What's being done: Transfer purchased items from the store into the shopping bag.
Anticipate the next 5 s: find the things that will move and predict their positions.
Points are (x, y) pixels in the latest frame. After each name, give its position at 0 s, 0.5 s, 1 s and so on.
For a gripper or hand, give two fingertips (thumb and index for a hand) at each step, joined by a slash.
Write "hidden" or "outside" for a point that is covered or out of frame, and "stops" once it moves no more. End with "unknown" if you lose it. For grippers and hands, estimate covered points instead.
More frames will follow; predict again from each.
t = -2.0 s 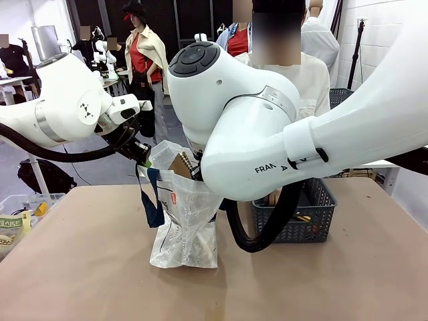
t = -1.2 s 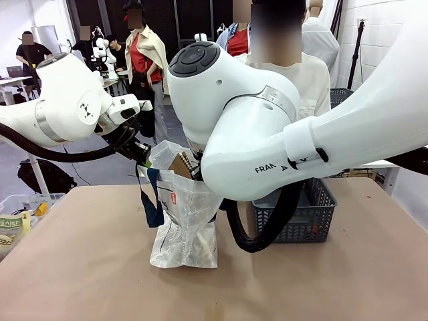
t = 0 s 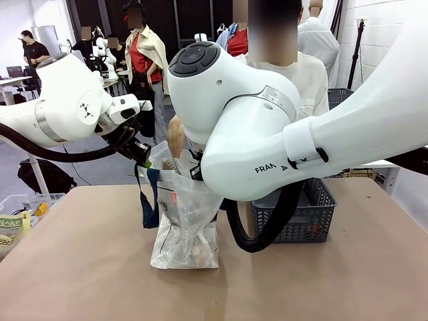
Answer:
dark gray perforated plastic basket: (293, 209) (293, 209) (293, 209) (293, 209) (293, 209) (293, 209) (293, 209) (306, 195) (326, 169) (346, 140) (363, 132)
hand on the left: (181, 151)/(177, 158) outside (304, 216)/(302, 223) (245, 170)/(241, 176) (204, 153)/(200, 158) (243, 194)/(237, 201) (252, 201)/(248, 209) outside outside outside outside
robot's left gripper: (149, 167)/(149, 167) (149, 167)/(149, 167) (149, 167)/(149, 167) (149, 167)/(149, 167) (149, 167)/(149, 167) (149, 167)/(149, 167) (162, 167)/(162, 167) (172, 168)/(172, 168) (171, 163)/(171, 163) stops
robot's right gripper: (223, 185)/(222, 186) (223, 185)/(222, 186) (223, 185)/(222, 186) (223, 185)/(222, 186) (223, 185)/(222, 186) (223, 185)/(222, 186) (213, 184)/(212, 184) (200, 183)/(199, 184) (190, 186)/(190, 187) (178, 188)/(177, 188) (172, 188)/(171, 189)

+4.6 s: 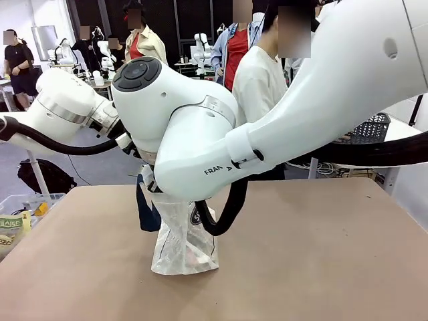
dark gray perforated plastic basket: (350, 134) (367, 131) (377, 130) stops
hand on the left: outside outside (373, 119)/(389, 124) (372, 124)/(384, 130) (371, 130)/(379, 137) (370, 131)/(378, 138) stops
robot's left gripper: (171, 163)/(171, 164) (171, 164)/(171, 164) (172, 164)/(172, 164) (172, 164)/(172, 164) (175, 163)/(172, 166) (179, 160)/(171, 168) (181, 153)/(172, 166) (181, 154)/(173, 166) (182, 159)/(176, 166) (181, 163)/(179, 165) (180, 164)/(180, 164)
robot's right gripper: (176, 188)/(175, 188) (171, 189)/(171, 189) (166, 190)/(166, 191) stops

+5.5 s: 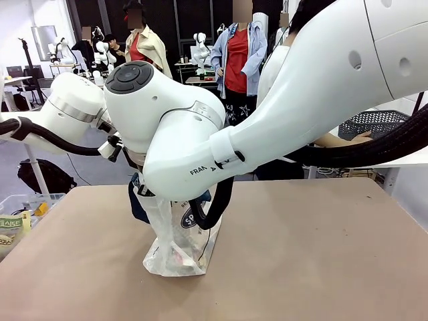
translucent white shopping bag with navy handles: (177, 214) (177, 214) (177, 214) (177, 214) (178, 214) (179, 213) (166, 204) (91, 177) (77, 185) (60, 199) (53, 195)
hand on the right: outside outside outside (344, 104)/(351, 102) (328, 130)/(332, 133) (328, 130)/(332, 134) (329, 130)/(334, 134) (330, 130)/(335, 134) stops
robot's left gripper: (180, 164)/(180, 164) (181, 165)/(181, 165) (181, 165)/(181, 165) (182, 166)/(182, 166) (188, 168)/(187, 168) (189, 169)/(189, 169) (153, 145)/(153, 145) (96, 116)/(96, 116) (63, 122)/(63, 122) (67, 139)/(66, 139) (75, 138)/(66, 137)
robot's right gripper: (164, 185)/(159, 194) (168, 168)/(153, 192) (185, 124)/(164, 153) (342, 76)/(307, 98) outside/(410, 145) outside/(410, 167) outside/(410, 164) stops

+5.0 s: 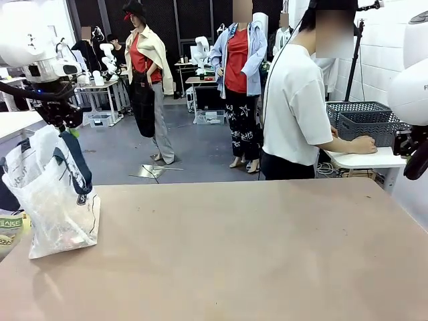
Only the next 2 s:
robot's left gripper: (75, 138)/(66, 137) (89, 113)/(69, 112) (153, 130)/(130, 127) (196, 172)/(174, 167) (196, 172)/(174, 166)

